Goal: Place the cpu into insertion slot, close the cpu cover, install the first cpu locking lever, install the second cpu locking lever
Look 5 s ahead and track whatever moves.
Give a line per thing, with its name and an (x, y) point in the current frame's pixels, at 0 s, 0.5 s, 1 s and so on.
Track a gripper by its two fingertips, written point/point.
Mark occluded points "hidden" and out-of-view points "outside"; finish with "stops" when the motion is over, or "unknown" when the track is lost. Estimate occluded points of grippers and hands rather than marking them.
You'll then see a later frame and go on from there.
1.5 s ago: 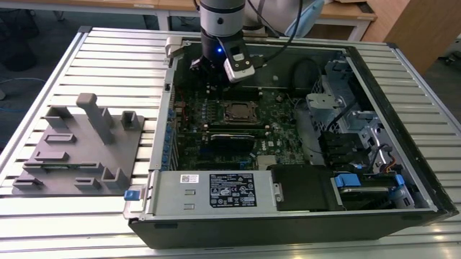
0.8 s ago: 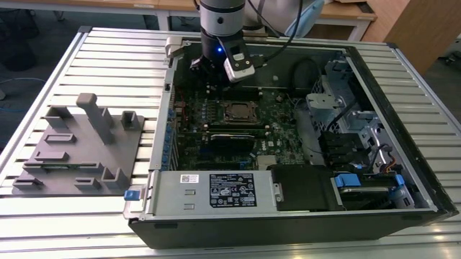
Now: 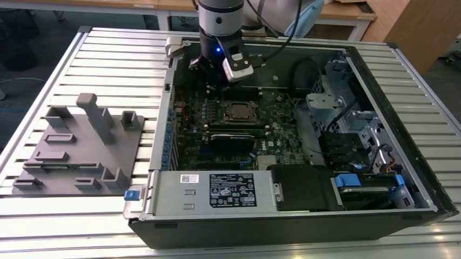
gripper: (221, 101)/(221, 101) (221, 100)/(221, 100) (221, 100)/(221, 100) (219, 100)/(219, 100) (217, 98)/(217, 98) (216, 94)/(216, 94) (215, 90)/(215, 90) (215, 89)/(215, 89) (215, 89)/(215, 89) (219, 89)/(219, 89) (224, 89)/(224, 89)

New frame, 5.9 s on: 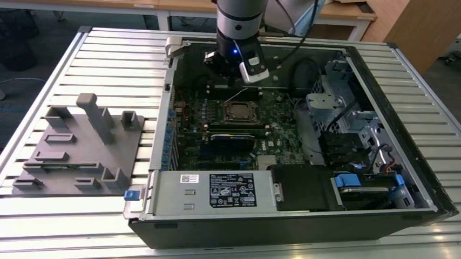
gripper: (232, 89)/(232, 89) (236, 89)/(236, 89) (239, 89)/(239, 89) (243, 89)/(243, 89) (244, 90)/(244, 90) stops

